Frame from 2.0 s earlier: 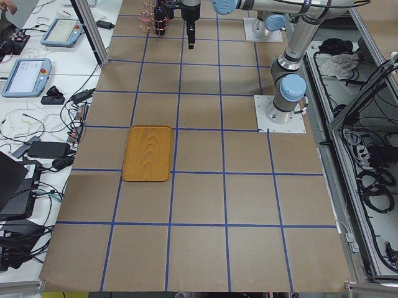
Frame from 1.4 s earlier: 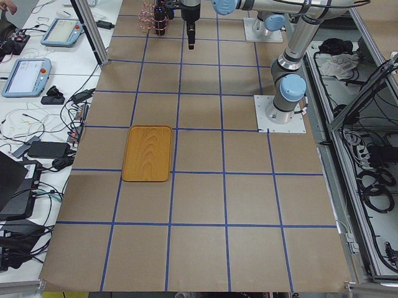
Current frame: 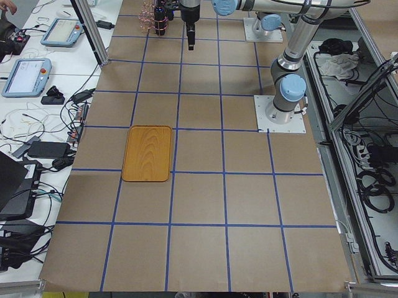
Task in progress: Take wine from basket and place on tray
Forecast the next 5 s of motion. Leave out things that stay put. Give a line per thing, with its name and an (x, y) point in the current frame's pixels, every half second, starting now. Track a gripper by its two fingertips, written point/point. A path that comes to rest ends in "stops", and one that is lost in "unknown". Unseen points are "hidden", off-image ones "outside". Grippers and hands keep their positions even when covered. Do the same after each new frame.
robot's left gripper: (191, 50)/(190, 38) (191, 51)/(190, 38) (191, 51)/(190, 38) (191, 51)/(190, 38) (191, 51)/(190, 38) (191, 51)/(190, 38) (191, 51)/(190, 38) (191, 51)/(189, 38) (187, 52)/(186, 39) (180, 66)/(181, 52) (179, 74)/(181, 60)
robot's right gripper: outside outside outside outside outside outside outside outside outside (194, 23)/(195, 20) (202, 48)/(204, 45)

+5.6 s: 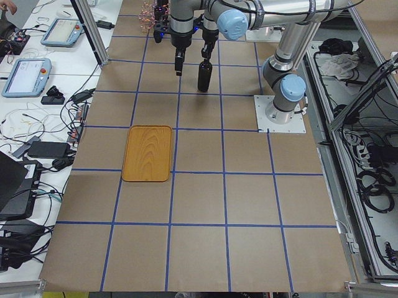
dark wine bottle: (205, 74) (204, 74) (202, 76) (201, 76) (201, 76) (201, 76) (201, 76) (201, 76) (201, 76) (201, 76) (195, 75)
robot's left gripper: (179, 75)/(182, 61) (179, 76)/(182, 61) (179, 76)/(182, 61) (179, 76)/(182, 62) (180, 76)/(182, 62) (183, 63)/(185, 49) (194, 53)/(196, 40) (197, 59)/(200, 47) (198, 65)/(201, 54) (201, 66)/(203, 57) (201, 63)/(202, 59)
robot's right gripper: (206, 61)/(209, 58) (206, 62)/(208, 59) (205, 63)/(208, 59) (202, 63)/(208, 56) (196, 43)/(201, 33) (188, 8)/outside outside outside stops

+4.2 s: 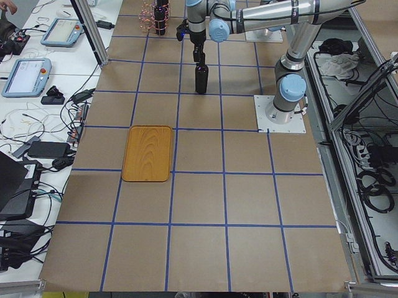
dark wine bottle: (201, 76) (200, 76) (191, 74) (179, 76) (162, 96) (152, 118) (143, 137) (141, 139) stops
robot's left gripper: (199, 66)/(202, 55) (202, 65)/(203, 58) (199, 61)/(200, 56) (182, 60)/(183, 56) (161, 83)/(163, 78) (147, 113)/(150, 107) (141, 126)/(144, 120) (142, 129)/(145, 123) (143, 129)/(148, 118) (151, 103)/(157, 87) (165, 71)/(169, 57)

